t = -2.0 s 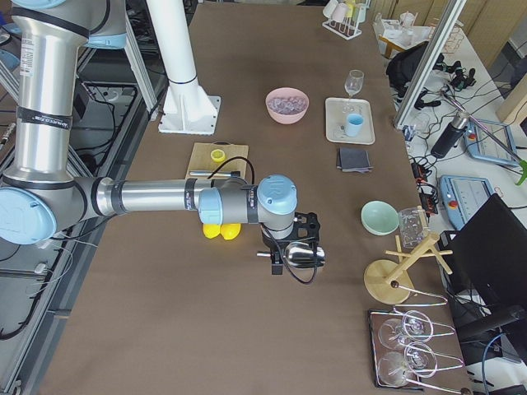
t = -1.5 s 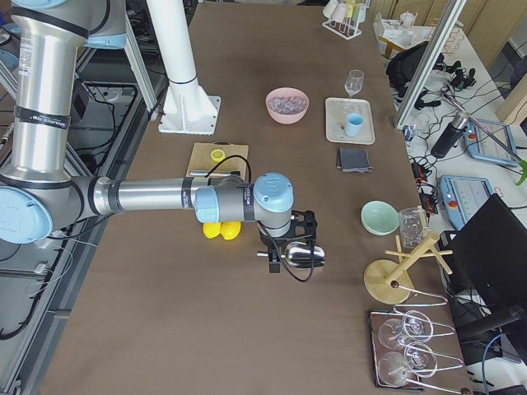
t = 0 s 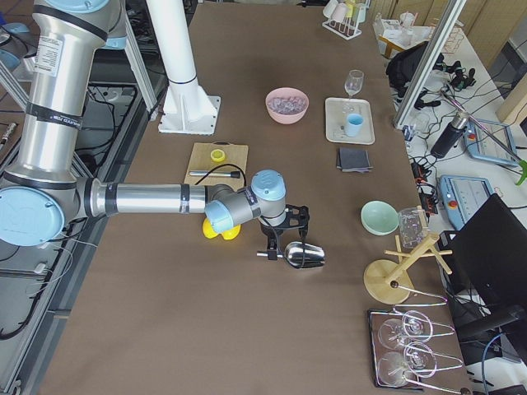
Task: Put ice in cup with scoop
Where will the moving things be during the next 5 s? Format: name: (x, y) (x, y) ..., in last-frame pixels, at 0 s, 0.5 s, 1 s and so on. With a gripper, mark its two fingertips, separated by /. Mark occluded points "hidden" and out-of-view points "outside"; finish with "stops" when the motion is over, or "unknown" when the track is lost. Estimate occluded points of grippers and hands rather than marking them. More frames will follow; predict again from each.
metal scoop: (299, 255) (299, 255) (299, 255) (299, 255) (299, 251) (299, 243) (301, 233) (311, 208) (313, 182) (310, 161) (306, 142)
robot's left gripper: (312, 2)/(305, 8) (318, 14)/(307, 19) (317, 32)/(303, 35) (313, 46)/(297, 47) (312, 54)/(294, 56) (309, 63)/(292, 64) (310, 74)/(293, 74) (312, 85)/(295, 84) (308, 91)/(291, 90) (305, 93)/(288, 92) (303, 95)/(286, 93)
robot's right gripper: (277, 232)/(275, 257) (273, 238)/(271, 261) (270, 242)/(268, 265) (268, 242)/(266, 263) (263, 251)/(262, 262) (262, 252)/(262, 257) (264, 237)/(265, 242) (276, 215)/(277, 220) (279, 195)/(282, 200) (284, 167)/(287, 171) (287, 133)/(290, 136)

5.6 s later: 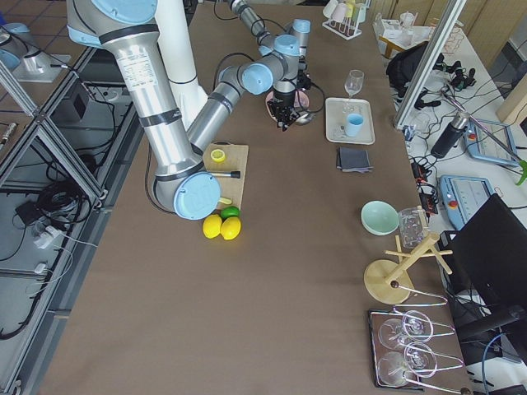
metal scoop: (300, 118) (289, 111) (280, 105) (280, 105) (281, 105) (282, 104) (283, 101) (281, 98) (284, 99) stops
robot's right gripper: (280, 128)/(284, 130) (273, 114)/(277, 116) (267, 106)/(272, 107) (269, 103)/(274, 104) (275, 100)/(280, 100) (279, 98)/(284, 98) (274, 97)/(280, 96) (274, 92)/(279, 91) (278, 92)/(284, 91) (280, 96)/(285, 96) (280, 98)/(285, 98)

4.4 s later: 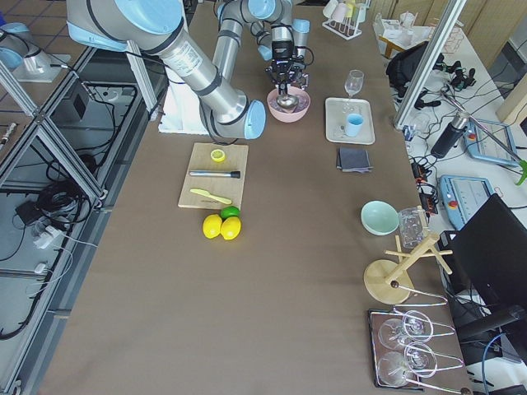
robot's right gripper: (280, 96)/(286, 95) (280, 97)/(285, 97) (281, 102)/(286, 102) (280, 113)/(285, 113) (280, 121)/(284, 121) (277, 123)/(282, 123) stops

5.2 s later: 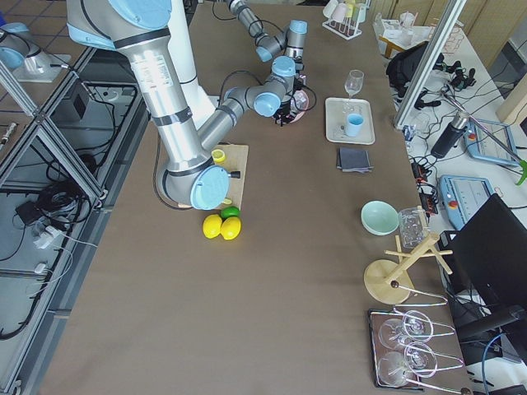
metal scoop: (295, 105) (297, 101) (301, 98) (315, 103) (330, 112) (342, 119) stops
small portion of ice cubes: (299, 100) (302, 97) (306, 94) (319, 99) (334, 109) (347, 117) (346, 117) (346, 118) (347, 118) (348, 119) (351, 120)
robot's left gripper: (297, 97)/(280, 95) (297, 96)/(280, 94) (300, 92)/(283, 91) (310, 76)/(293, 75) (323, 57)/(308, 60) (327, 28)/(316, 34) (319, 9)/(312, 17) outside outside outside outside
robot's right gripper: (277, 123)/(281, 125) (276, 118)/(280, 120) (280, 115)/(284, 117) (292, 120)/(296, 123) (308, 130)/(312, 133) (317, 132)/(320, 135) (322, 127)/(326, 130) (322, 125)/(325, 128) (321, 124)/(325, 127) (323, 122)/(326, 125) (326, 120)/(330, 122)

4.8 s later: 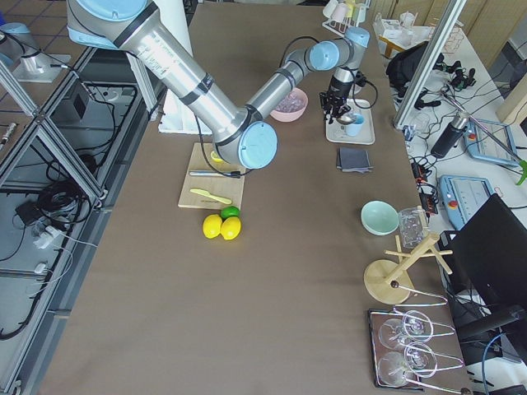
metal scoop: (343, 118) (346, 116) (345, 117) (344, 118) (340, 130) (330, 170) (320, 210) (312, 242) (310, 256) (308, 264) (306, 270)
robot's right gripper: (325, 121)/(329, 124) (329, 119)/(333, 121) (331, 118)/(335, 120) (331, 117)/(335, 119) (323, 128)/(327, 131) (303, 157)/(304, 161) (283, 205)/(283, 210) (273, 240)/(272, 246) (271, 251)/(270, 257) (270, 258)/(270, 264) (270, 260)/(269, 269)

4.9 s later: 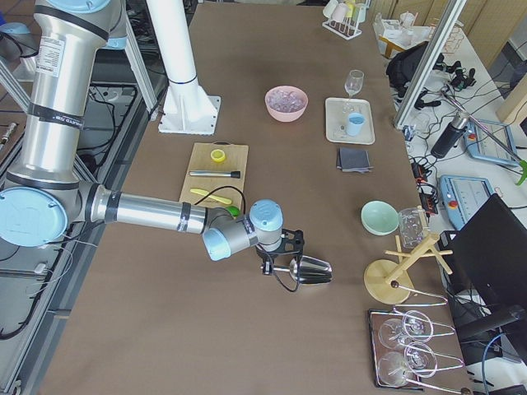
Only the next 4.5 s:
robot's right gripper: (270, 261)/(269, 268) (268, 247)/(267, 270) (265, 253)/(265, 280) (255, 256)/(253, 286) (253, 261)/(251, 291) stops

